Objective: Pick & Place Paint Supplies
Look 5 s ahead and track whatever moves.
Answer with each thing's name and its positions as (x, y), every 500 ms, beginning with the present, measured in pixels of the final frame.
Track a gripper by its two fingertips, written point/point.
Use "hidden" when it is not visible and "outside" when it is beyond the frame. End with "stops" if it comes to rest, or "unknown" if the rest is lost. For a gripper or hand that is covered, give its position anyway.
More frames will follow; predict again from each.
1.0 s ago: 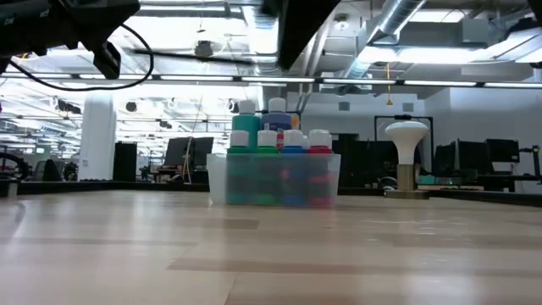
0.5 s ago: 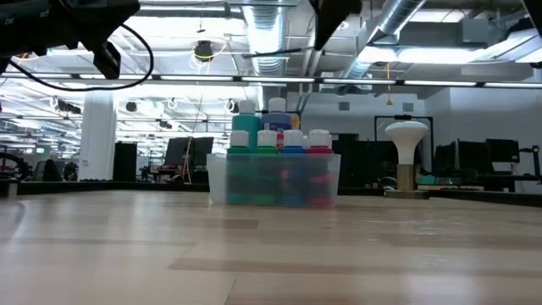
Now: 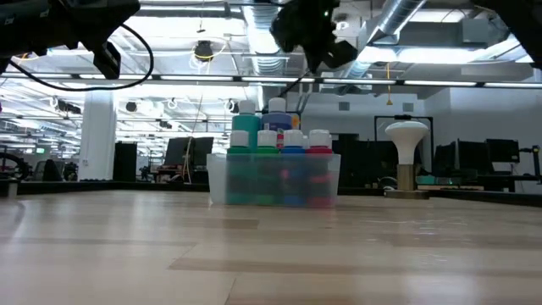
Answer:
thin black paintbrush: (290, 87) (287, 101) (286, 115) hidden hidden hidden hidden hidden hidden hidden hidden
robot's right gripper: (310, 69)/(310, 69) (303, 87)/(303, 87) (300, 100)/(300, 100) (300, 107)/(298, 106) (302, 98)/(296, 92) outside/(335, 0) outside (452, 16)/(449, 26) (459, 5)/(451, 17) (456, 49)/(452, 53) (455, 53)/(451, 58)

